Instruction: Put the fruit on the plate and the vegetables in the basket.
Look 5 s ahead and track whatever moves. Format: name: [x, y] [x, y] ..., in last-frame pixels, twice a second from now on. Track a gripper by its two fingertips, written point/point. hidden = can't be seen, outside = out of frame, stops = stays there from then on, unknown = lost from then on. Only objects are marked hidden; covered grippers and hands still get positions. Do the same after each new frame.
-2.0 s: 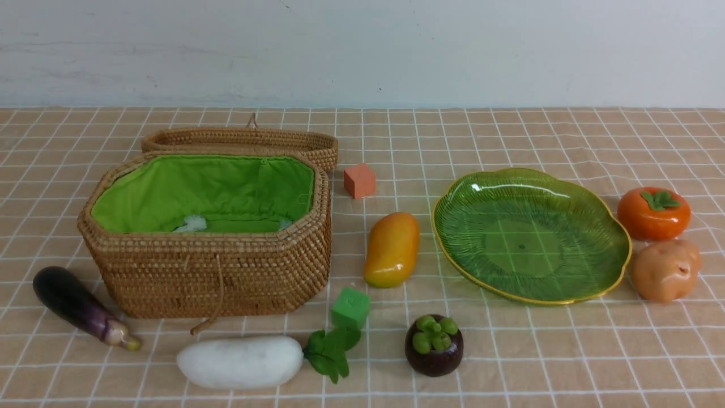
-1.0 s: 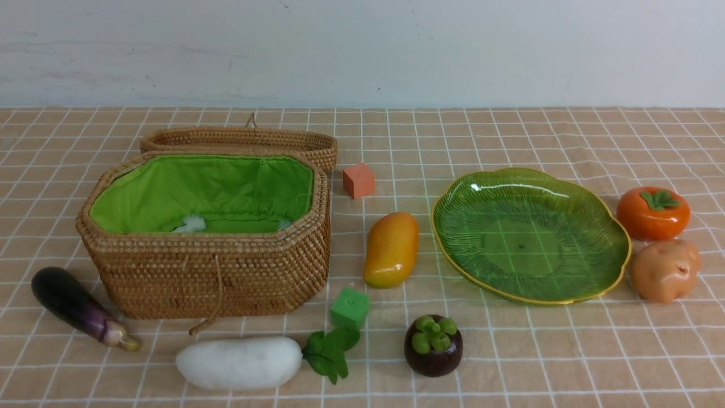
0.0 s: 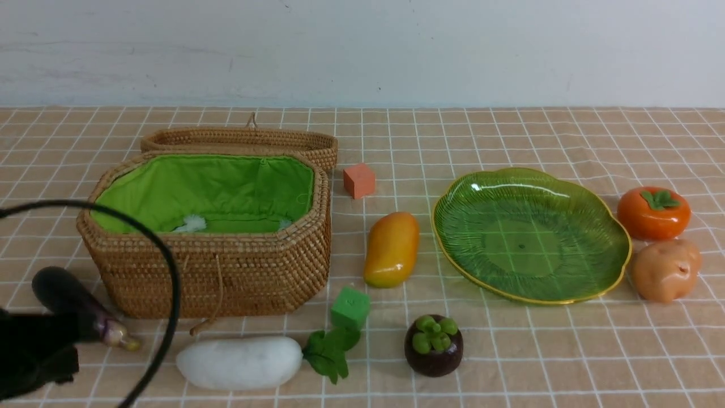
purple eggplant: [82, 306] [82, 306] [82, 306] [82, 306] [82, 306] [82, 305] [83, 305] [83, 305] [79, 308] [70, 318] [90, 202]
robot's left gripper: [63, 365]/[63, 365] outside [22, 279]/[22, 279] [5, 277]/[48, 254] [23, 289]/[73, 258] [19, 286]/[70, 254] outside/[27, 245] [38, 293]/[78, 264] [29, 296]/[70, 268] [36, 310]/[72, 286] [28, 160]/[74, 157]

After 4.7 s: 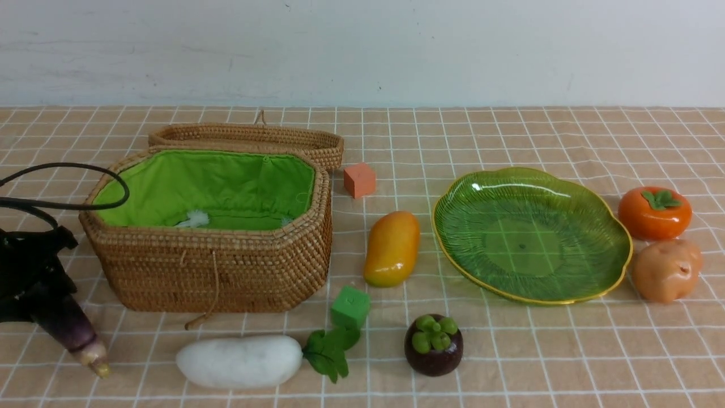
purple eggplant: [66, 322] [102, 142] [193, 177] [213, 184] [236, 220] [236, 220] [236, 220] [236, 220] [236, 220] [236, 220] hidden
white radish with green leaves: [261, 360] [261, 360] [261, 360] [261, 360] [261, 360] [261, 360] [255, 366] [239, 281] [225, 168] [222, 211] hidden
robot's left gripper: [32, 312]/[70, 288] [129, 84]/[163, 112] [241, 141]/[248, 179] [231, 129]/[248, 173] [232, 221]/[244, 235] [254, 344]/[264, 381] [266, 346]/[273, 400] [254, 285]/[272, 335] [207, 140]/[227, 186] [200, 184]/[240, 220] [422, 346]/[433, 356]

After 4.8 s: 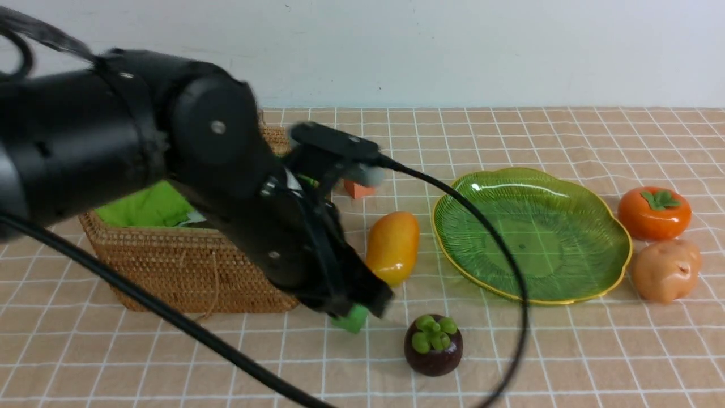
dark purple mangosteen: [434, 346] [434, 346] [434, 346] hidden [494, 250] [498, 254] [497, 252] [497, 253] [498, 253] [499, 255] [502, 257]
yellow mango: [392, 249] hidden hidden [392, 249] [392, 249] [392, 249] [390, 249] [398, 232] [467, 174] [479, 206] [485, 213]
robot's left gripper: [338, 298]/[343, 301] [439, 305]/[479, 355] [424, 318]/[454, 362] [535, 191]/[578, 221] [509, 200]/[558, 237] [393, 214]/[432, 231] [376, 229]/[416, 252] [364, 227]/[403, 249] [464, 155]/[508, 176] [470, 183]/[509, 206] [468, 164]/[516, 189]

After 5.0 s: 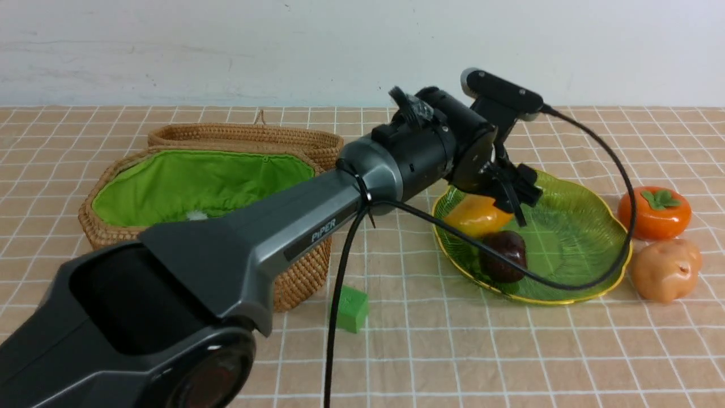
tan potato: [665, 271] [665, 271] [665, 271] [666, 269] [669, 270] [686, 285] [696, 245] [590, 179] [363, 118] [205, 109] [217, 146]
robot's left gripper: [468, 164]/[516, 189] [435, 93]/[448, 97] [288, 93]/[288, 93] [180, 396]/[180, 396] [197, 346]/[197, 346] [194, 349]/[194, 349] [179, 332]/[179, 332] [176, 351]/[176, 351] [122, 307]/[122, 307] outside outside
robot's right gripper: outside outside [724, 270]/outside [676, 242]/outside [646, 248]/[695, 274] [652, 260]/[700, 278] [677, 206]/outside [556, 163]/[608, 170] [280, 60]/[335, 56] [140, 70]/[193, 56] [163, 131]/[203, 103]

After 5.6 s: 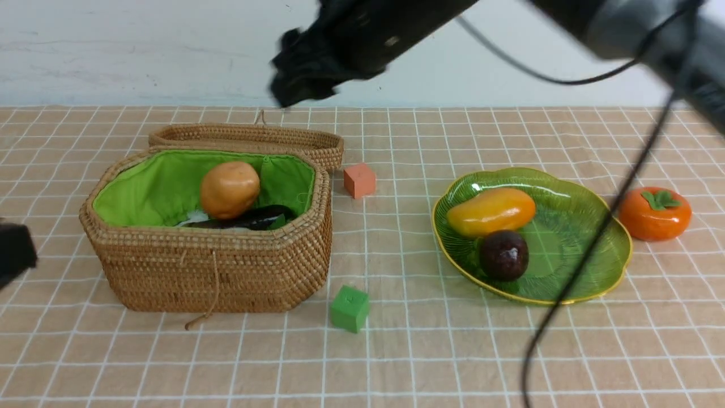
orange persimmon: [654, 214] [654, 214] [654, 214] [650, 211] [644, 206] [635, 211] [612, 224] [590, 237] [578, 236] [570, 250] [577, 252]
robot's left gripper: [22, 240]/[22, 240] [102, 309]/[102, 309] [106, 313]/[106, 313] [106, 313]/[106, 313] [106, 313]/[106, 313] [104, 297]/[104, 298] [102, 284]/[103, 286] [101, 303]/[102, 304] [100, 307]/[103, 309] [7, 392]/[7, 392] outside
robot's right gripper: [289, 93]/[322, 80] [520, 45]/[521, 45] [720, 164]/outside [658, 195]/[704, 221] [637, 191]/[672, 217] [661, 183]/[696, 202] [681, 99]/outside [566, 219]/[607, 221] [584, 200]/[636, 200] outside outside

